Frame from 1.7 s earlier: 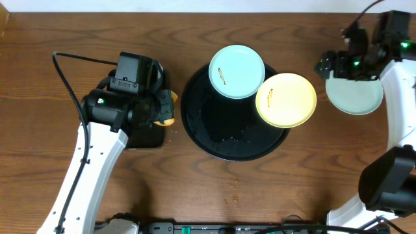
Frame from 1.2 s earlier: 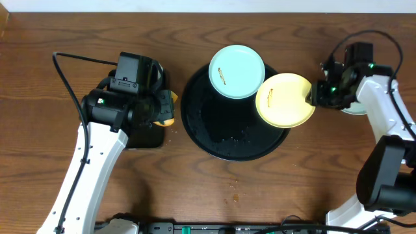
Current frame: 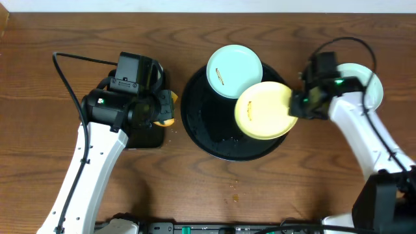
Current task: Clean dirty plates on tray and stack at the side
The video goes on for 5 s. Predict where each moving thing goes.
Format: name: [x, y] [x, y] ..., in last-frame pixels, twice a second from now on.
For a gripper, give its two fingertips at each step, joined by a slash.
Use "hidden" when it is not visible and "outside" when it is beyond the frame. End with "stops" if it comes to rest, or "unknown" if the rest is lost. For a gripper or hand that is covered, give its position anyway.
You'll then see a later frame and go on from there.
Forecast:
yellow plate: [266, 110] [260, 115] [255, 120] [254, 121] stops
orange and green sponge: [166, 109] [193, 110] [220, 112] [234, 115] [240, 117] [241, 118] [255, 125] [250, 116] [241, 116] [243, 108] [243, 115]
robot's left gripper: [165, 107]/[167, 107] [185, 111]/[187, 111] [215, 110]/[217, 110] [238, 117]/[239, 118] [241, 116]/[242, 116] [241, 116]/[242, 117] [256, 123]/[257, 123] [254, 108]/[255, 108] [242, 112]/[244, 112] [245, 102]/[246, 103] [246, 114]/[248, 114]
robot's right gripper: [295, 110]/[295, 110] [283, 115]/[283, 115] [282, 128]/[282, 128] stops

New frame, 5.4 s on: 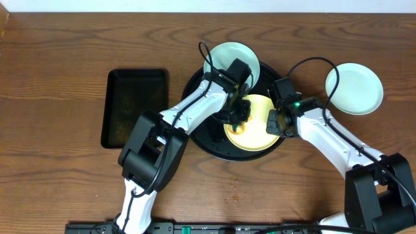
yellow plate: [253, 123] [253, 123] [252, 126] [251, 127] [251, 127] [251, 127] [252, 127] [252, 127] [253, 127] [253, 127] [258, 108]
orange and green sponge: [239, 124] [245, 110] [239, 119] [243, 120] [248, 122] [245, 125] [237, 130] [228, 135] [225, 126] [223, 109] [188, 103]
robot's left gripper: [240, 122]/[242, 122] [246, 108]/[248, 108] [239, 119]/[240, 120] [230, 135]/[232, 135] [249, 126]/[250, 126] [255, 127]/[257, 127] [246, 134]/[248, 134] [226, 138]/[228, 138] [228, 122]/[229, 122] [231, 107]/[232, 107] [176, 97]/[177, 97]
robot's right gripper: [281, 128]/[281, 128] [282, 128]/[282, 128] [281, 128]/[281, 128] [281, 129]/[281, 129] [281, 128]/[281, 128] [281, 128]/[281, 128] [281, 129]/[281, 129] [281, 129]/[281, 129] [280, 129]/[280, 129] [281, 128]/[281, 128] [294, 106]/[294, 106]

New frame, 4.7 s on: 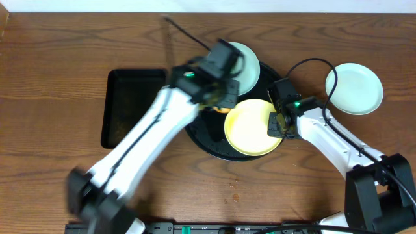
yellow plate: [254, 127] [261, 96] [248, 81] [250, 90] [247, 93] [289, 82] [356, 73] [356, 80] [357, 86] stops
orange and green sponge: [222, 102] [164, 103] [166, 124] stops
robot's left gripper: [222, 93]/[223, 93] [165, 101]/[167, 101] [167, 123]/[168, 123] stops
robot's right gripper: [284, 130]/[284, 130] [292, 92]/[292, 92] [264, 78]/[264, 78] [259, 80]/[259, 80] [256, 84]/[256, 84] [322, 72]/[322, 72] [394, 84]/[394, 84] [356, 76]/[373, 85] [274, 37]/[298, 32] [240, 52]/[254, 46] [245, 55]/[254, 52]

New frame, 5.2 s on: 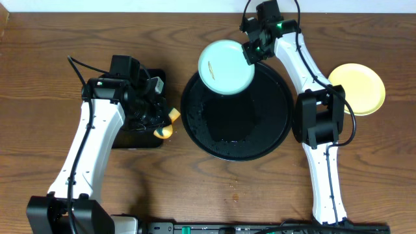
light blue plate: [226, 67] [239, 81] [241, 97] [240, 101] stops
orange and green sponge: [167, 124] [166, 124] [166, 123] [169, 113] [200, 104] [222, 94] [224, 93] [225, 98] [233, 101] [225, 100] [221, 103]
robot's left gripper: [168, 123]/[169, 123] [167, 123]/[168, 123] [167, 121]/[168, 121] [168, 114]/[170, 114] [204, 103]/[205, 103] [226, 88]/[227, 88] [225, 89]/[226, 89] [226, 96]/[228, 96] [234, 101]/[236, 101] [225, 93]/[226, 94] [219, 103]/[220, 103]
robot's right gripper: [249, 55]/[249, 55] [269, 74]/[269, 74] [268, 98]/[269, 98] [267, 100]/[267, 100] stops

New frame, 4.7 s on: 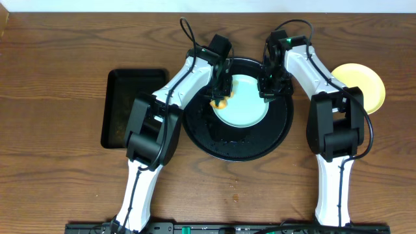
orange and green sponge: [222, 100] [220, 105] [223, 109] [228, 109] [213, 102] [165, 98] [143, 112] [142, 121] [143, 123] [142, 129] [141, 123]
robot's left gripper: [220, 98]/[222, 98] [220, 105]/[221, 105] [223, 109]/[225, 109] [232, 113]/[233, 113] [214, 81]/[215, 81] [159, 89]/[160, 88] [142, 107]/[143, 106] [133, 112]/[152, 108] [134, 116]/[147, 113] [137, 126]/[142, 125] [138, 114]/[139, 114]

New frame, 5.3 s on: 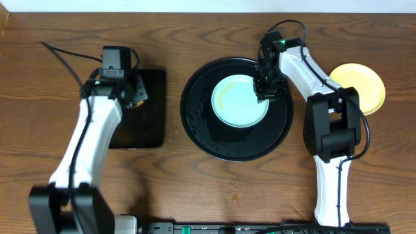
orange and green sponge: [134, 99] hidden hidden hidden hidden hidden [171, 95] [217, 96] [223, 99] [222, 104] [230, 104]
robot's left gripper: [129, 92]/[130, 91] [115, 75]/[117, 75] [112, 73]/[114, 72] [117, 74]/[119, 74] [117, 76]/[119, 75] [118, 75]/[120, 75] [161, 89]/[162, 89] [224, 88]/[225, 89] [224, 95]/[225, 96] [224, 102]/[226, 103] [235, 97]/[236, 97]

